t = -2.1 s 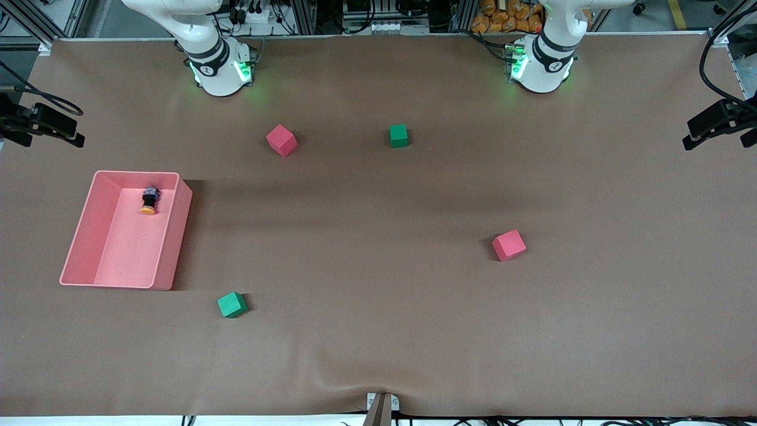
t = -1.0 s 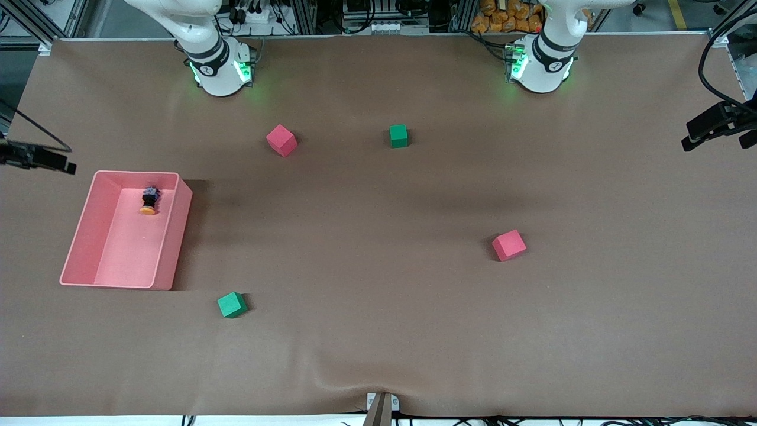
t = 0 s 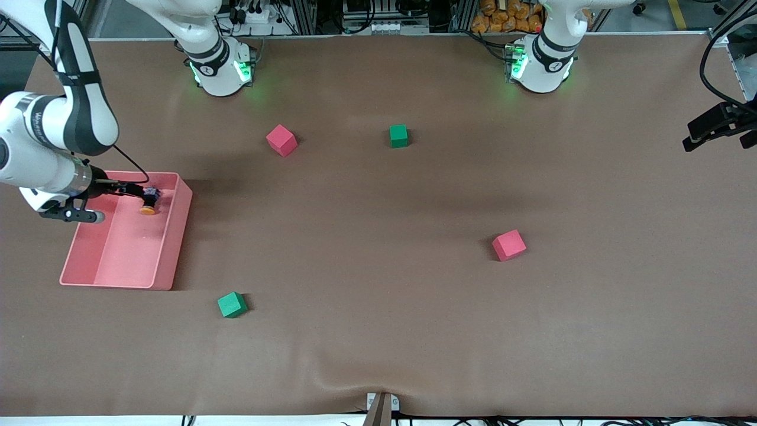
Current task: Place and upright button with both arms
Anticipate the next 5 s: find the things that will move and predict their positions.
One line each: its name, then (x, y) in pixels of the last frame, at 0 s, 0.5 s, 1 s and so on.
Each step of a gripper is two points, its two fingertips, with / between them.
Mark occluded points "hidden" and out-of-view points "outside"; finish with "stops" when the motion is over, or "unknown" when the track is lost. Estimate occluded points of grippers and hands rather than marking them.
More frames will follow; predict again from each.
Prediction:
black push button with orange cap: (149, 200) (149, 200) (149, 200) (149, 200) (149, 200) (151, 199) (141, 202) (119, 204) (128, 214) (193, 224) hidden
robot's right gripper: (107, 190)/(140, 194) (123, 198)/(154, 200) (125, 203)/(154, 204) (134, 202)/(163, 202) (137, 201)/(163, 202) (146, 202)/(158, 203) (138, 206)/(150, 207) (114, 209)/(128, 209) (118, 220)/(133, 217) (172, 236)/(188, 230) (288, 236)/(303, 231)

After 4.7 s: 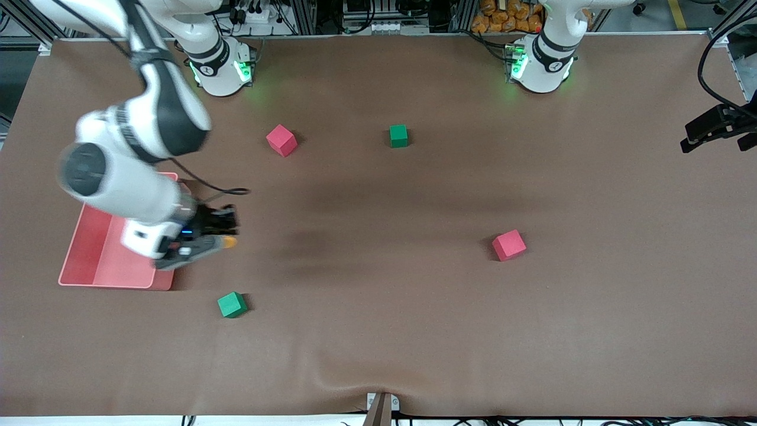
black push button with orange cap: (228, 227) hidden hidden hidden hidden (415, 202) stops
robot's left gripper: (685, 149)/(739, 146) (684, 149)/(738, 146) (679, 151)/(733, 149) (676, 152)/(729, 151) (669, 155)/(722, 154) (646, 162)/(695, 163) (584, 175)/(630, 177) (511, 191)/(553, 191) (466, 207)/(504, 204) (429, 205)/(464, 201) (407, 210)/(440, 205)
robot's right gripper: (220, 237)/(235, 231) (332, 232)/(347, 228) (398, 198)/(411, 195) (408, 203)/(420, 200) (404, 207)/(425, 204) (396, 202)/(429, 198) (317, 232)/(355, 233) (184, 240)/(224, 241) (129, 201)/(172, 199) (62, 162)/(110, 156) (60, 161)/(108, 156)

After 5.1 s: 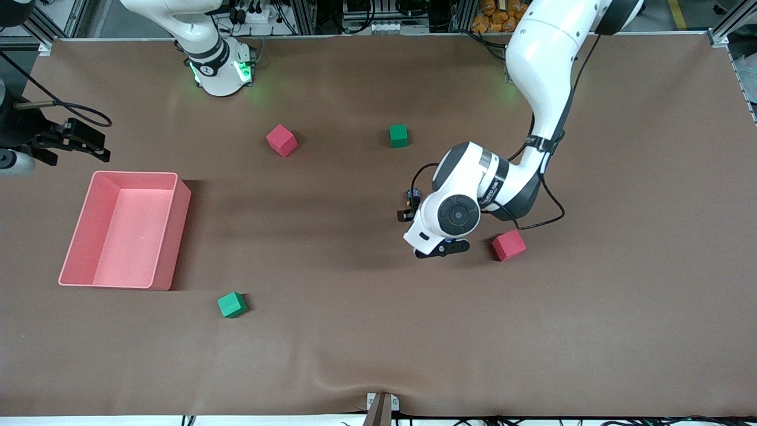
black push button with orange cap: (415, 202) (415, 202) hidden hidden hidden hidden hidden hidden hidden (418, 218) (410, 224)
robot's left gripper: (407, 214)/(440, 208) (400, 215)/(430, 207) (397, 209)/(426, 202) (398, 205)/(426, 197) (400, 206)/(424, 198) (403, 204)/(424, 197) (405, 203)/(422, 198) (406, 203)/(419, 199) (402, 210)/(415, 206) (403, 221)/(417, 218) (399, 226)/(413, 222)
robot's right gripper: (58, 161)/(106, 157) (51, 163)/(100, 160) (51, 163)/(100, 160) (51, 163)/(100, 160) (51, 163)/(100, 160) (50, 163)/(99, 160) (50, 164)/(99, 161) (50, 171)/(99, 168) (53, 169)/(101, 167) (45, 156)/(92, 155) (39, 154)/(87, 154)

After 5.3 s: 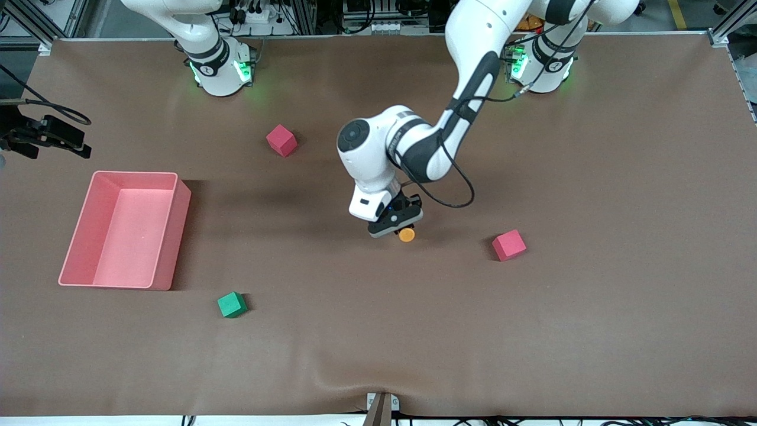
black push button with orange cap: (405, 228) (391, 222) (382, 219) (374, 216) (363, 213) stops
robot's left gripper: (397, 231)/(410, 226) (384, 226)/(398, 219) (374, 224)/(388, 217) (368, 224)/(382, 217) (357, 221)/(370, 216) (356, 220)/(370, 215) (358, 219)/(371, 214) (359, 219)/(372, 215) (360, 220)/(373, 215) (357, 220)/(374, 214) (349, 216)/(376, 207)

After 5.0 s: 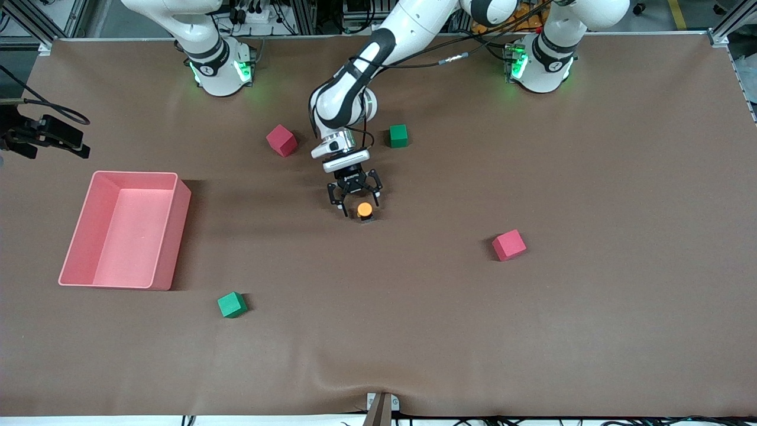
robot's left gripper: (349, 216)/(376, 207) (342, 200)/(371, 191) (337, 172)/(364, 161) (330, 166)/(361, 153) (370, 192)/(407, 175) (442, 249)/(484, 234) (513, 285)/(558, 276) (588, 286)/(635, 282) (620, 236)/(668, 233) (652, 144)/(704, 142) (663, 128)/(716, 126)

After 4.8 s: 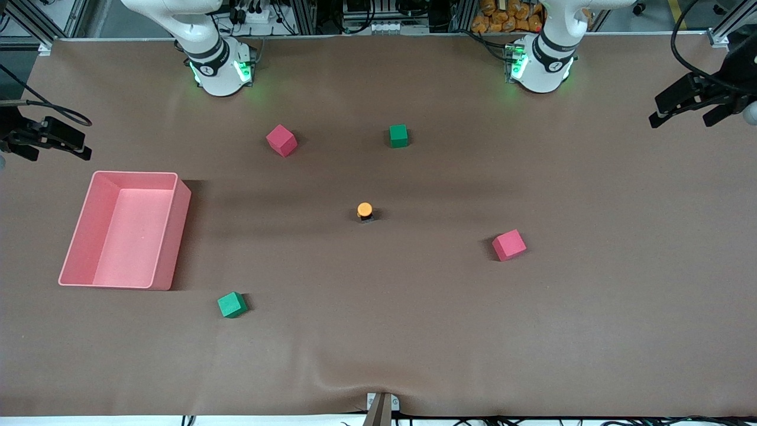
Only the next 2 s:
robot's left gripper: (652, 124)/(702, 122) (669, 130)/(724, 130) (674, 131)/(730, 131) (669, 137)/(724, 136) (665, 138)/(720, 137)

